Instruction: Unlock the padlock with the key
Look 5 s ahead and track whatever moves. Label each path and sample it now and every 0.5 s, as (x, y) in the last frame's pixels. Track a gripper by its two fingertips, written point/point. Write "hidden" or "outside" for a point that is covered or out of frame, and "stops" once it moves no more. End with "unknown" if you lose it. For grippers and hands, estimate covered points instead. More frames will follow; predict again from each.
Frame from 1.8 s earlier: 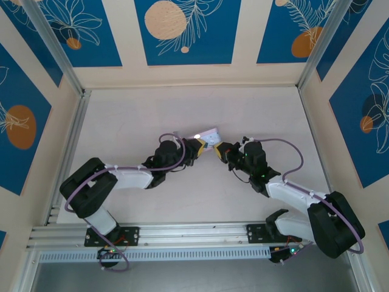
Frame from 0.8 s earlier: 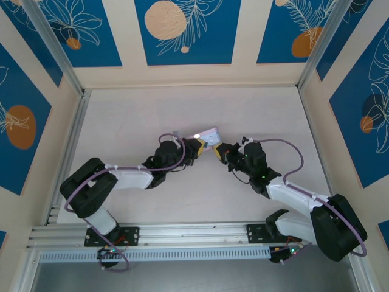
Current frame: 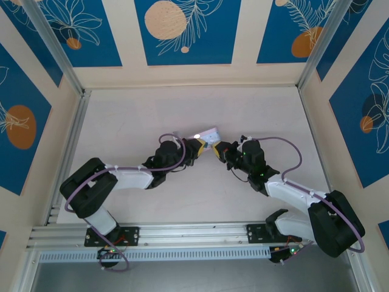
robot's right gripper: (214, 145)/(214, 146) (215, 147)/(215, 147) (216, 148)/(216, 148) (215, 146)/(215, 147) (214, 145)/(214, 146) (214, 145)/(214, 145) (214, 144)/(214, 144) (212, 142)/(212, 142) (210, 141)/(210, 141) (206, 139)/(206, 139) (206, 146)/(206, 146)

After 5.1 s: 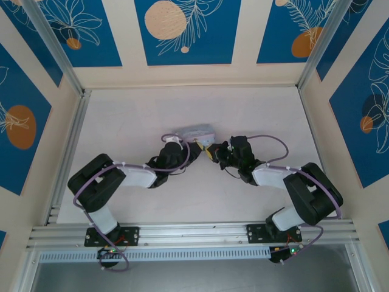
blue and pink cartoon tin box: (194, 139) (199, 142) (204, 144) (209, 147) (214, 148) (217, 148) stops
small blue padlock: (202, 148) (203, 154) (206, 159) (209, 162) (212, 163) (215, 162) (215, 160) (215, 158) (216, 156) (217, 158) (215, 164)
small silver keys on ring: (206, 151) (208, 158) (210, 164) (213, 167) (215, 170) (216, 169) hidden hidden hidden (220, 164) (218, 169)
robot's left gripper: (202, 148)/(202, 148) (203, 157)/(203, 157) (209, 161)/(210, 161) (213, 163)/(214, 163) (212, 165)/(213, 165) (215, 164)/(215, 164) (215, 163)/(216, 162) (215, 161)/(216, 161) (216, 159)/(216, 159) (217, 161)/(217, 161) (212, 167)/(214, 167)
robot's right gripper: (206, 149)/(206, 149) (205, 156)/(207, 161) (211, 156)/(217, 166) (219, 160)/(225, 163) (218, 169)/(228, 169) (216, 171)/(225, 169) (216, 170)/(224, 167) (216, 167)/(223, 165) (221, 165)/(221, 165) (220, 160)/(227, 161) (219, 166)/(229, 170)

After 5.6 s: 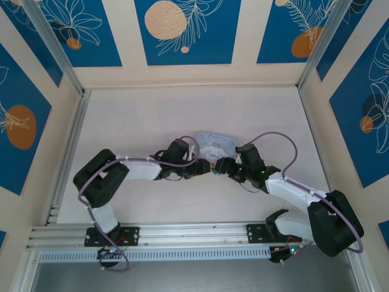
blue and pink cartoon tin box: (216, 149) (209, 141) stops
small blue padlock: (215, 170) (213, 162) stops
small silver keys on ring: (218, 173) (216, 167) (215, 167) (215, 167) (214, 167) (214, 167) stops
robot's left gripper: (201, 173)/(211, 170) (189, 165)/(205, 161) (186, 160)/(202, 155) (187, 161)/(203, 156) (188, 161)/(203, 156) (188, 159)/(204, 154) (181, 145)/(200, 142) (177, 137)/(197, 136) (177, 136)/(196, 135) (178, 138)/(197, 137) (178, 139)/(198, 137)
robot's right gripper: (217, 166)/(227, 171) (214, 146)/(223, 151) (215, 162)/(222, 164) (212, 163)/(219, 165) (213, 163)/(215, 163) (213, 158)/(223, 160) (217, 160)/(223, 162) (214, 164)/(219, 166) (214, 164)/(218, 165) (212, 162)/(216, 163) (211, 162)/(214, 163)

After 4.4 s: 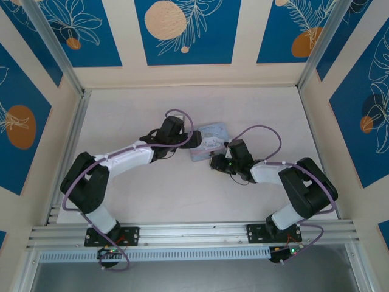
robot's left gripper: (178, 137)/(197, 136) (178, 139)/(198, 137) (178, 141)/(197, 138) (174, 147)/(193, 145) (175, 148)/(194, 146) (176, 148)/(195, 146) (177, 149)/(196, 146) stops
robot's right gripper: (212, 162)/(216, 163) (211, 162)/(215, 163) (212, 162)/(213, 162) (213, 163)/(214, 163) (214, 163)/(214, 163) (213, 161)/(213, 162) (215, 159)/(215, 159) (222, 155)/(222, 156) (214, 159)/(217, 162) (212, 162)/(217, 166) (211, 158)/(215, 161)

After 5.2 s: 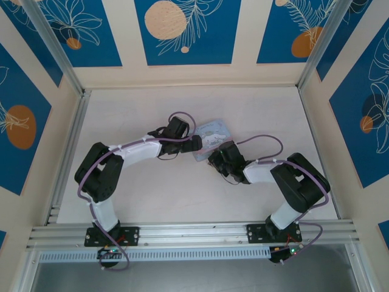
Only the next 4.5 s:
small blue padlock: (213, 157) (215, 156) (218, 155) (225, 153) (221, 160) (198, 179) stops
small silver keys on ring: (210, 163) (211, 163) (215, 161) (223, 159) (219, 166) (195, 187) (190, 185) stops
robot's left gripper: (180, 149)/(198, 146) (181, 149)/(199, 146) (182, 149)/(200, 146) (184, 149)/(201, 146) (180, 150)/(199, 146) (170, 147)/(189, 143) (165, 149)/(184, 144) (153, 141)/(174, 138) (118, 140)/(141, 138) (104, 138)/(127, 135)
robot's right gripper: (212, 158)/(215, 161) (213, 158)/(214, 159) (217, 157)/(218, 158) (228, 151)/(229, 152) (225, 159)/(226, 160) (198, 186)/(199, 187) (190, 178)/(199, 182) (224, 158)/(237, 166) (254, 143)/(274, 153) (263, 136)/(284, 143)

